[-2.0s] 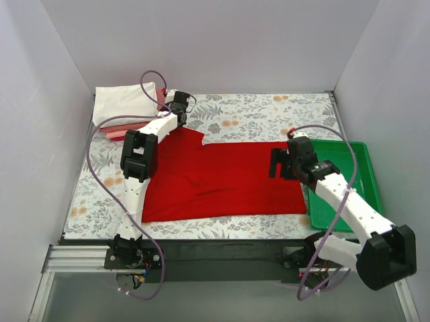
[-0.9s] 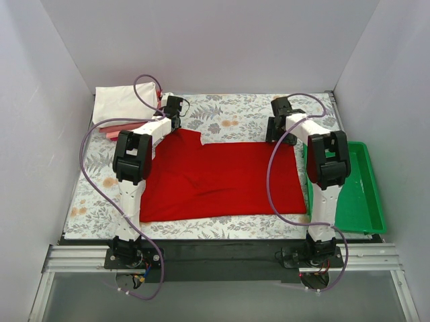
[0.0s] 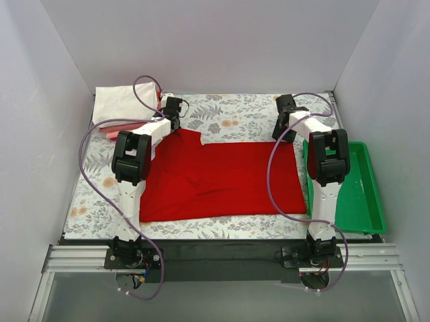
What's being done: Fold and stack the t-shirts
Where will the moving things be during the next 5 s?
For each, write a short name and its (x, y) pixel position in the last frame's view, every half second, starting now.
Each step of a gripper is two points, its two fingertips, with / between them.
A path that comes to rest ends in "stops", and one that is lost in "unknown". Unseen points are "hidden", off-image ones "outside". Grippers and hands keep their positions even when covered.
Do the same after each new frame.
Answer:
red t-shirt: (218, 178) (218, 178) (218, 179) (220, 184) (221, 190) stops
robot's left gripper: (168, 129)/(169, 128) (167, 128)/(168, 128) (164, 127)/(165, 126) (160, 146)/(161, 145) (149, 169)/(150, 167) (147, 188)/(148, 187) (141, 208)/(147, 199) (148, 199)/(162, 180) (163, 191)/(179, 174) (170, 186)/(181, 177) (176, 187)/(179, 185)
robot's right gripper: (279, 141)/(288, 143) (285, 145)/(285, 145) (283, 149)/(283, 149) (287, 158)/(287, 158) (290, 162)/(290, 162) (290, 169)/(290, 169) (289, 177)/(296, 179) (278, 170)/(291, 172) (259, 181)/(278, 182) stops

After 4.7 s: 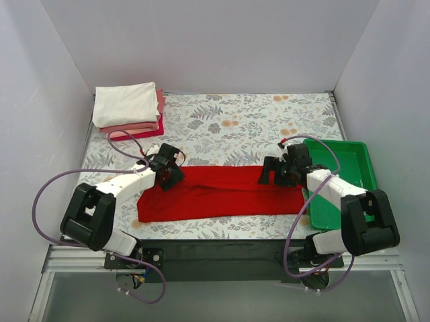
red t-shirt: (220, 192) (220, 192) (221, 193) (221, 193) (221, 193) (221, 193) (222, 195) (222, 195) (222, 195) (223, 194) (235, 182)
robot's left gripper: (172, 186)/(181, 179) (176, 190)/(177, 189) (179, 193)/(180, 192) (183, 204)/(191, 201) (174, 191)/(196, 181) (177, 183)/(197, 174) (180, 195)/(202, 187) (189, 211)/(212, 206) (184, 204)/(208, 197) (174, 195)/(193, 182) (207, 148)/(226, 139)
robot's right gripper: (259, 181)/(277, 183) (260, 182)/(279, 184) (261, 184)/(279, 185) (261, 184)/(280, 185) (261, 184)/(280, 185) (261, 184)/(280, 185) (261, 184)/(280, 185) (262, 184)/(280, 186) (262, 186)/(281, 187) (261, 182)/(280, 182) (253, 204)/(269, 204)

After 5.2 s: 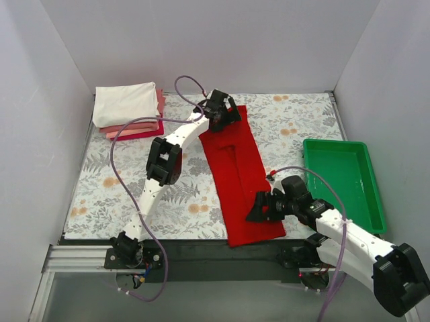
red t-shirt: (241, 176) (245, 170) (245, 168) (245, 168) (245, 168) (245, 168) (245, 168) (245, 168) (243, 168) (241, 170) (241, 166)
robot's left gripper: (222, 132)/(240, 123) (241, 124)/(255, 114) (239, 121)/(253, 112) (236, 112)/(257, 107) (204, 216)/(227, 212) (209, 231)/(223, 229) (219, 231)/(221, 231) (217, 231)/(218, 231) (213, 231)/(215, 231) (211, 238)/(213, 238) (220, 211)/(222, 211)
robot's right gripper: (246, 219)/(260, 217) (238, 230)/(252, 225) (232, 206)/(248, 199) (253, 196)/(273, 195) (260, 217)/(281, 216) (262, 220)/(282, 221) (261, 220)/(280, 221) (264, 227)/(278, 228) (269, 231)/(271, 231) (266, 234)/(266, 234) (267, 214)/(267, 214)

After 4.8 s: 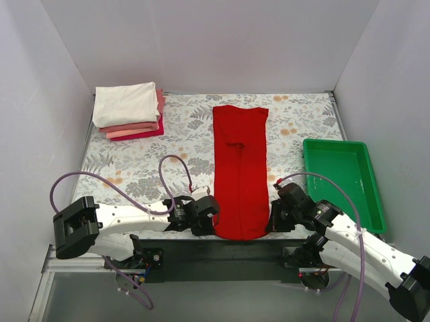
red t-shirt: (241, 172) (241, 160) (241, 151) (241, 148) (241, 148) (241, 148) (241, 148) (241, 148) (241, 148) (241, 148) (238, 156)
robot's left gripper: (213, 233)/(214, 233) (221, 190)/(222, 189) (220, 164)/(221, 163) (218, 150)/(219, 150) (217, 153)/(219, 153) (207, 152)/(225, 147) (200, 169)/(220, 162) (204, 187)/(218, 182) (213, 187)/(216, 186) (214, 187)/(215, 187) (207, 197)/(208, 197)
robot's right gripper: (266, 230)/(266, 230) (266, 196)/(266, 196) (263, 167)/(263, 167) (260, 152)/(260, 152) (261, 151)/(261, 151) (250, 143)/(269, 146) (248, 154)/(267, 156) (257, 181)/(276, 185) (260, 182)/(273, 185) (261, 184)/(267, 185) (261, 196)/(261, 196)

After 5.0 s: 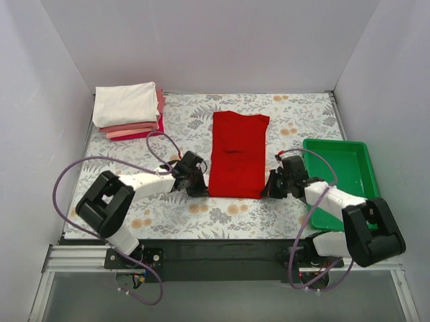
red t-shirt: (238, 155) (235, 184) (235, 182) (235, 173) (236, 167) (236, 164) (235, 161) stops
robot's left gripper: (208, 195)/(209, 195) (200, 222)/(201, 222) (203, 212)/(204, 212) (204, 179)/(205, 179) (205, 151)/(206, 150) (207, 140)/(208, 140) (207, 135)/(209, 134) (197, 135)/(215, 129) (197, 152)/(216, 146) (201, 158)/(219, 154) (213, 157)/(214, 157)
robot's right gripper: (261, 194)/(261, 194) (260, 225)/(260, 225) (261, 218)/(261, 218) (262, 190)/(262, 190) (263, 165)/(263, 165) (264, 152)/(264, 152) (261, 145)/(261, 145) (251, 138)/(266, 142) (257, 150)/(273, 153) (267, 165)/(286, 167) (272, 169)/(291, 170)

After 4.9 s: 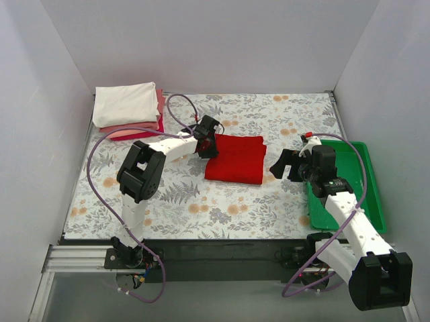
red t-shirt: (235, 159) (224, 153) (201, 130) (174, 104) (159, 95) (158, 93) (156, 89) (146, 89) (137, 97) (134, 100) (133, 101)
robot's left gripper: (211, 158)/(215, 157) (198, 149)/(199, 149) (183, 118)/(185, 118) (162, 88)/(164, 89) (148, 80)/(150, 80) (149, 79)/(151, 80) (146, 73)/(148, 73) (130, 74)/(132, 74) (114, 86)/(116, 86) (106, 96)/(108, 95) (95, 95)/(111, 90)
robot's right gripper: (271, 168)/(290, 170) (277, 170)/(298, 171) (283, 172)/(304, 173) (283, 175)/(305, 177) stops

